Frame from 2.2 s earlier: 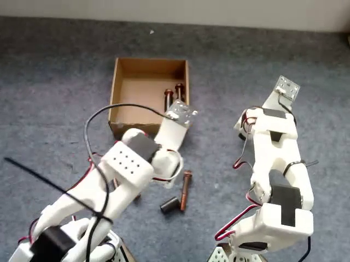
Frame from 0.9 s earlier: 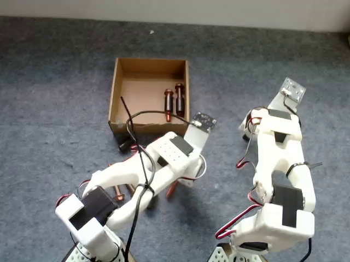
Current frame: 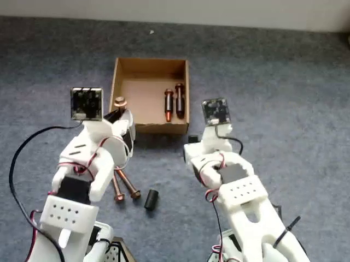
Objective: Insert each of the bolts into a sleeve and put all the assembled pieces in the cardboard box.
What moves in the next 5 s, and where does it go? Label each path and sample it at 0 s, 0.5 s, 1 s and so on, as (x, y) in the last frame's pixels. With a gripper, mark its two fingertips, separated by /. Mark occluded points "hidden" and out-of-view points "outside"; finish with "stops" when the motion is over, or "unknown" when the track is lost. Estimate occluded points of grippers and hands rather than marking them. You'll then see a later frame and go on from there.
copper bolt: (120, 109) (118, 110) (125, 114) (138, 121) (151, 127) (163, 129) (175, 131) (171, 111) (162, 91) hidden hidden
black sleeve: (193, 142) (166, 154) (156, 158) (156, 157) (158, 154) (167, 146) (176, 137) (171, 112) (162, 91) hidden hidden
left gripper: (116, 110)/(127, 110) (114, 109)/(125, 109) (121, 113)/(132, 112) (134, 119)/(145, 119) (138, 125)/(151, 126) (108, 131)/(130, 130) (79, 137)/(109, 134) (62, 154)/(94, 149) (57, 168)/(87, 163) stops
right gripper: (187, 146)/(199, 144) (160, 158)/(171, 150) (150, 162)/(159, 151) (150, 161)/(159, 148) (152, 159)/(161, 145) (160, 148)/(172, 138) (168, 137)/(182, 132) (163, 112)/(177, 109) (156, 100)/(171, 97) (154, 129)/(171, 126) (145, 174)/(165, 169)

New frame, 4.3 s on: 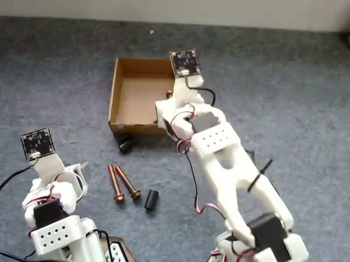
left gripper: (57, 168)/(87, 163) (57, 168)/(87, 163) (57, 168)/(87, 163) (57, 168)/(87, 163) (57, 168)/(87, 163) (62, 168)/(90, 165) (84, 167)/(101, 177) (107, 167)/(113, 188) (117, 169)/(120, 191) (124, 171)/(127, 192) (132, 177)/(134, 188)
right gripper: (157, 111)/(173, 109) (148, 156)/(167, 152) (140, 201)/(161, 195) (148, 200)/(166, 195) (156, 198)/(171, 195) (167, 192)/(179, 191) (190, 170)/(201, 171) (212, 147)/(223, 151) (217, 142)/(227, 147) stops

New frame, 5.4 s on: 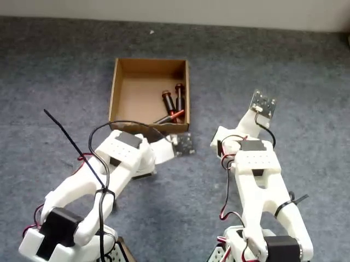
copper bolt: hidden hidden (146, 106) (150, 104) (154, 109) (153, 112) (156, 121) (159, 114) (162, 108) (160, 103) (136, 106)
black sleeve: hidden hidden (195, 141) (172, 139) (162, 145) (162, 145) (162, 146) (163, 130) (164, 114) (160, 102) (135, 102)
left gripper: (137, 165)/(141, 173) (141, 130)/(149, 135) (141, 105)/(152, 105) (146, 101)/(157, 100) (149, 104)/(162, 104) (147, 108)/(161, 107) (150, 116)/(163, 116) (114, 127)/(133, 124) (77, 138)/(103, 131) (47, 147)/(78, 137) (43, 149)/(73, 138)
right gripper: (217, 142)/(227, 147) (212, 144)/(223, 146) (188, 142)/(202, 141) (165, 142)/(178, 134) (156, 151)/(167, 136) (156, 151)/(167, 136) (156, 152)/(167, 138) (156, 135)/(168, 124) (156, 117)/(170, 110) (156, 103)/(172, 98) (157, 100)/(176, 95)

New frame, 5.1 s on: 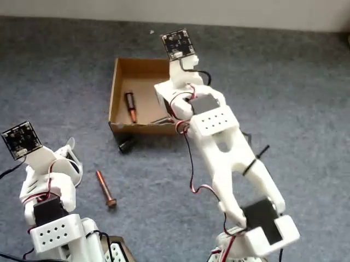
copper bolt: (131, 107) (124, 108) stops
black sleeve: (130, 102) (124, 104) stops
black sleeve: (127, 145) (127, 145) hidden hidden hidden hidden hidden hidden hidden (229, 144) (234, 142)
left gripper: (43, 150)/(72, 138) (31, 159)/(57, 141) (27, 160)/(52, 140) (26, 159)/(50, 140) (26, 159)/(50, 140) (26, 159)/(50, 140) (27, 156)/(53, 139) (28, 153)/(55, 138) (42, 155)/(71, 148) (65, 159)/(95, 164) (78, 163)/(97, 186)
right gripper: (157, 100)/(177, 94) (142, 164)/(160, 153) (125, 159)/(145, 152) (116, 145)/(137, 142) (119, 146)/(135, 143) (121, 147)/(133, 143) (136, 138)/(148, 135) (151, 128)/(163, 128) (183, 133)/(194, 134) (225, 146)/(235, 149) (230, 142)/(241, 145)

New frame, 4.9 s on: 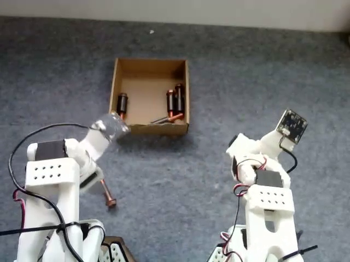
copper bolt: (106, 190) (106, 190) (109, 188) (118, 184) (125, 179) (128, 175) hidden (115, 124) (129, 117) (144, 121) (145, 124)
black sleeve: (234, 142) (234, 142) (234, 142) (234, 142) (234, 142) (226, 142) (207, 144) (188, 148) (164, 155) (159, 152) (158, 151)
left gripper: (75, 160)/(97, 183) (87, 172)/(96, 201) (104, 172)/(109, 198) (117, 178)/(120, 193) (125, 177)/(127, 187) (126, 164)/(128, 171) (120, 137)/(128, 141) (112, 125)/(123, 124) (122, 113)/(136, 113) (138, 116)/(153, 116) (138, 119)/(154, 119)
right gripper: (230, 142)/(241, 145) (230, 142)/(241, 145) (230, 142)/(241, 145) (230, 142)/(241, 145) (230, 142)/(241, 145) (222, 143)/(233, 145) (200, 145)/(213, 145) (181, 150)/(195, 146) (156, 157)/(169, 148) (151, 160)/(162, 142) (151, 160)/(161, 142)

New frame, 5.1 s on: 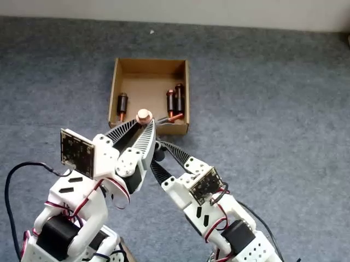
copper bolt: (145, 125) (147, 130) (151, 133) (177, 140) (174, 128) (163, 111) (159, 107) (153, 109) stops
black sleeve: (158, 151) (158, 152) (157, 154) (178, 145) (174, 129) (163, 112) (159, 107) (150, 107) (147, 107) stops
left gripper: (138, 120)/(154, 120) (139, 124)/(155, 125) (144, 127)/(159, 129) (112, 128)/(142, 129) (95, 138)/(118, 139) (81, 150)/(93, 150) (78, 153)/(87, 152) stops
right gripper: (150, 160)/(161, 142) (151, 161)/(162, 143) (151, 163)/(162, 144) (170, 145)/(184, 138) (165, 128)/(180, 124) (156, 112)/(169, 108) (150, 97)/(169, 94) (154, 102)/(164, 101) (172, 120)/(178, 118) (195, 129)/(201, 128) (206, 129)/(211, 128)

